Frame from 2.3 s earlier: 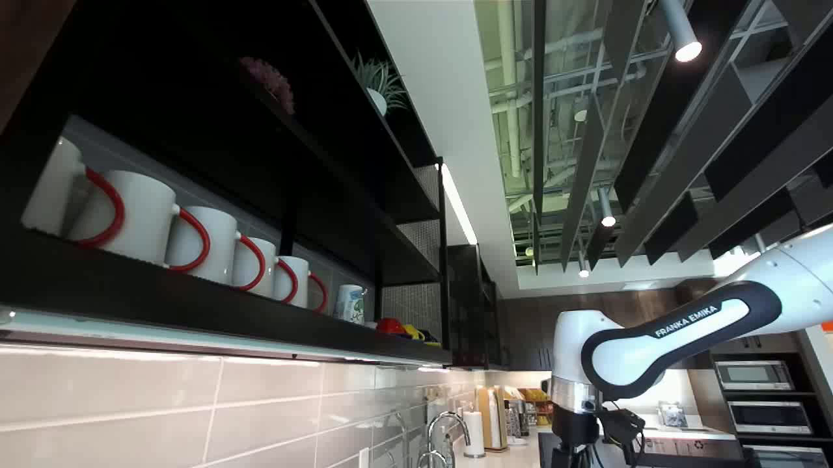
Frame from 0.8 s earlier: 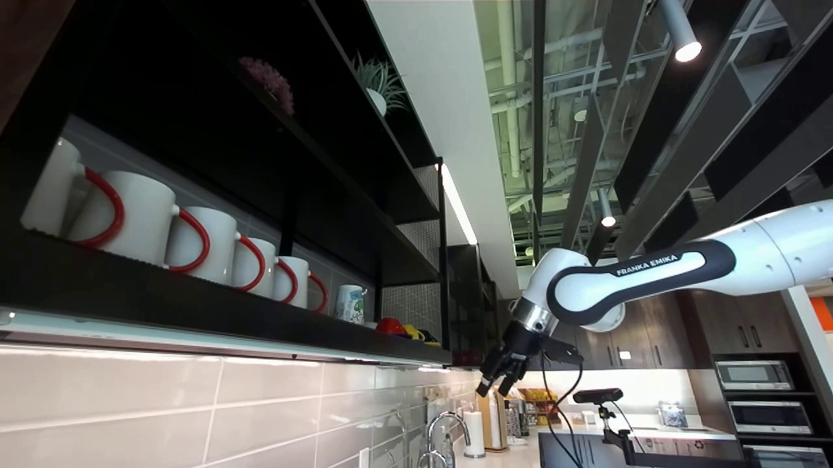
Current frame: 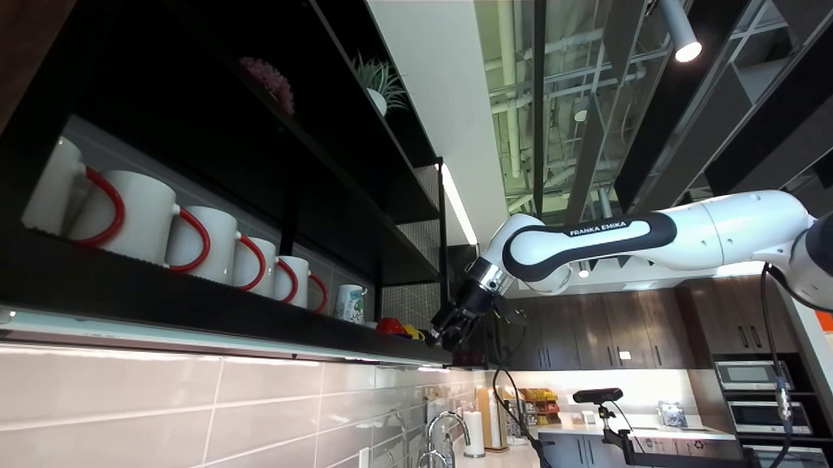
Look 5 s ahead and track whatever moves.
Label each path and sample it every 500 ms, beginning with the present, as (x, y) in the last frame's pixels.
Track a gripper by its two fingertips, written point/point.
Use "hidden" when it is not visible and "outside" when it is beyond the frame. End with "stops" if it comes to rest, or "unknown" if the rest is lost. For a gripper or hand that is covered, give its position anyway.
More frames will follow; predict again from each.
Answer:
patterned paper cup: (350, 306) (350, 306) (350, 306) (350, 306) (350, 306) (350, 306) (350, 306) (350, 306) (350, 303) (353, 297) (377, 289)
gripper: (447, 350)/(429, 347) (439, 321)/(420, 313) (419, 286)/(403, 273) (399, 285)/(383, 276) (386, 294)/(370, 290) (374, 293)/(358, 290) (367, 292)/(351, 291) (364, 295)/(347, 293) (357, 296)/(344, 293) (364, 286)/(350, 280) (390, 278)/(375, 269)

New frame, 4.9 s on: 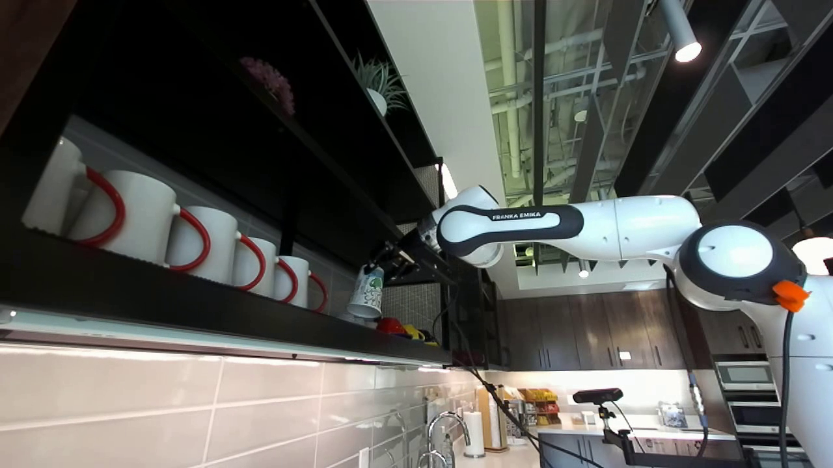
patterned paper cup: (368, 291) (403, 286) (450, 313) (456, 325) (440, 380) (419, 445) (400, 467) hidden hidden hidden hidden
gripper: (382, 280)/(367, 272) (418, 275)/(403, 265) (464, 302)/(448, 294) (470, 315)/(453, 307) (457, 368)/(439, 364) (432, 435)/(414, 437) (408, 467)/outside outside outside outside outside

